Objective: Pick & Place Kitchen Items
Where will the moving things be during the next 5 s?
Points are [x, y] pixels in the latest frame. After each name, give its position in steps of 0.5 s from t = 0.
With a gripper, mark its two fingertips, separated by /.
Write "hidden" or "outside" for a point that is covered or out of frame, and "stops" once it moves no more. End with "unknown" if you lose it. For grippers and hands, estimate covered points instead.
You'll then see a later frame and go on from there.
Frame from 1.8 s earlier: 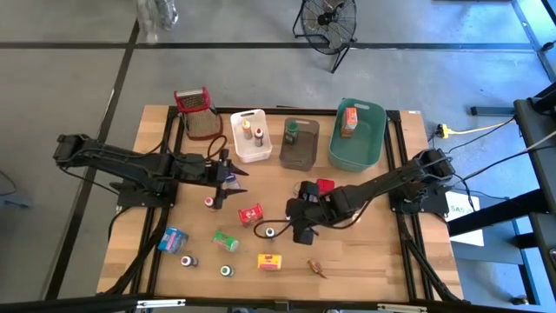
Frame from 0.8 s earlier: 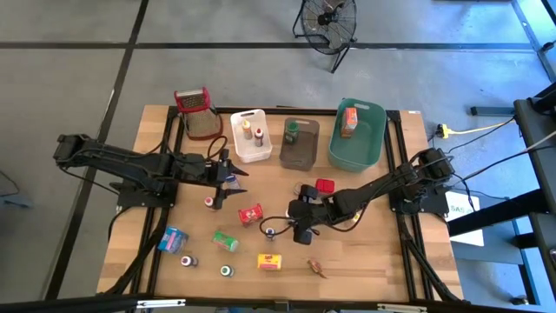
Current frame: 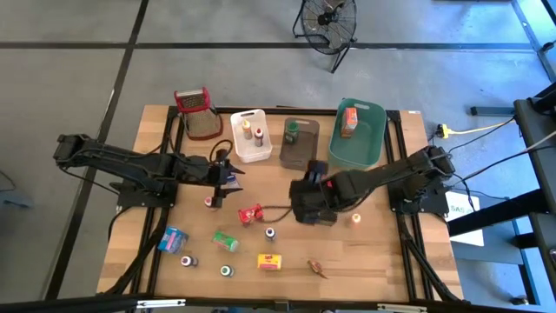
robot's left gripper: [245, 174]/[244, 188] [241, 169]/[241, 182] [242, 166]/[241, 180] [241, 167]/[240, 181] [241, 168]/[240, 182] [242, 171]/[240, 185] [240, 173]/[238, 186] [243, 172]/[241, 186] [249, 167]/[248, 181] [250, 178]/[248, 192] [253, 194]/[254, 210]
robot's right gripper: [298, 192]/[301, 179] [299, 153]/[302, 141] [295, 142]/[299, 132] [296, 134]/[300, 125] [297, 135]/[300, 126] [295, 133]/[300, 123] [295, 132]/[303, 119] [293, 133]/[302, 120] [310, 175]/[315, 157] [305, 205]/[304, 184] [313, 222]/[309, 201]

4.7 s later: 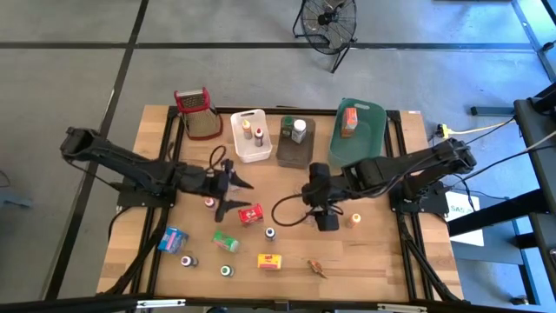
robot's left gripper: [255, 190]/[252, 205] [252, 195]/[254, 211] [251, 198]/[253, 214] [251, 198]/[253, 214] [253, 210]/[252, 226] [253, 219]/[250, 235] [245, 229]/[239, 244] [231, 233]/[226, 249] [221, 231]/[217, 246] stops
robot's right gripper: [307, 214]/[304, 193] [316, 226]/[310, 206] [320, 228]/[315, 208] [315, 239]/[307, 219] [307, 258]/[296, 236] [309, 265]/[298, 244] [302, 266]/[292, 245] [293, 251]/[285, 231] [289, 244]/[281, 223] stops

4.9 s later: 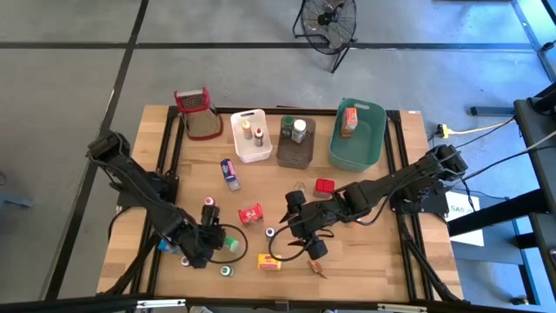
green carton: [226, 242] [225, 238] [224, 235] [230, 228] [242, 218] [253, 209] [256, 208] [257, 208] [260, 212] [269, 219] [277, 227]
robot's left gripper: [222, 231]/[218, 245] [223, 230]/[220, 242] [220, 234]/[219, 241] [236, 213]/[236, 220] [247, 208]/[248, 215] [249, 208]/[250, 215] [249, 208]/[250, 216] [249, 208]/[250, 215] [249, 208]/[250, 215] [251, 205]/[253, 218] [250, 205]/[253, 220]
robot's right gripper: [288, 244]/[280, 223] [287, 244]/[280, 223] [287, 244]/[280, 223] [278, 241]/[271, 219] [267, 222]/[265, 199] [263, 209]/[264, 186] [259, 214]/[256, 191] [262, 215]/[258, 196] [262, 213]/[259, 202] [265, 214]/[263, 203] [281, 231]/[278, 219]

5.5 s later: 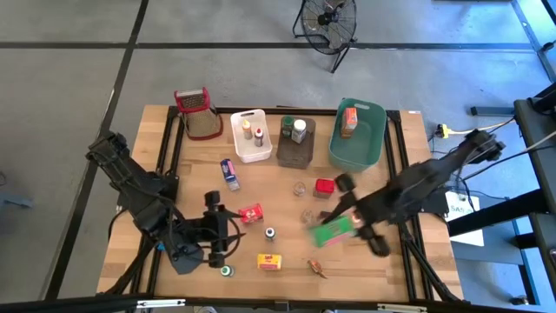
green carton: [333, 231] [385, 181] [382, 118] [369, 118] [369, 118] [367, 118] [365, 119] [364, 122] [364, 124] [365, 128] [366, 131]
robot's left gripper: [243, 217]/[245, 233] [241, 217]/[244, 232] [239, 211]/[243, 226] [239, 210]/[243, 224] [239, 208]/[242, 223] [239, 205]/[242, 220] [238, 210]/[241, 224] stops
robot's right gripper: [331, 239]/[323, 224] [378, 194]/[371, 177] [374, 131]/[376, 118] [363, 127]/[369, 121] [360, 125]/[368, 121] [364, 123]/[372, 121] [358, 123]/[367, 121] [358, 123]/[367, 121] [355, 124]/[370, 121] [352, 124]/[366, 120] [358, 126]/[372, 123]

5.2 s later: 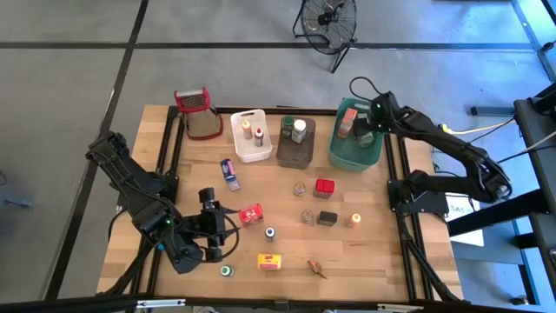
green carton: [366, 132] [366, 132] [366, 132] [365, 132] [365, 132] [365, 131] [367, 129] [369, 127] [368, 123] stops

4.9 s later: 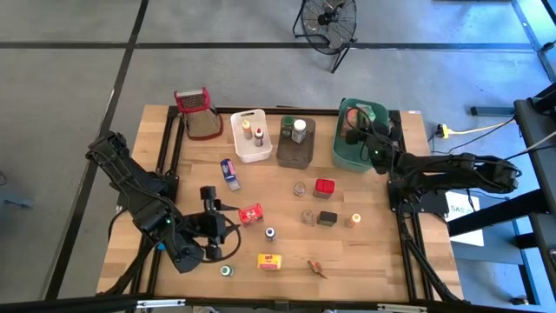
robot's right gripper: [364, 118]/[372, 117] [362, 116]/[370, 116] [361, 116]/[368, 116] [356, 115]/[366, 114] [355, 114]/[367, 113] [353, 114]/[364, 112] [351, 113]/[362, 111] [349, 112]/[360, 109] [353, 118]/[364, 114] [360, 120]/[372, 118] [357, 125]/[368, 121]

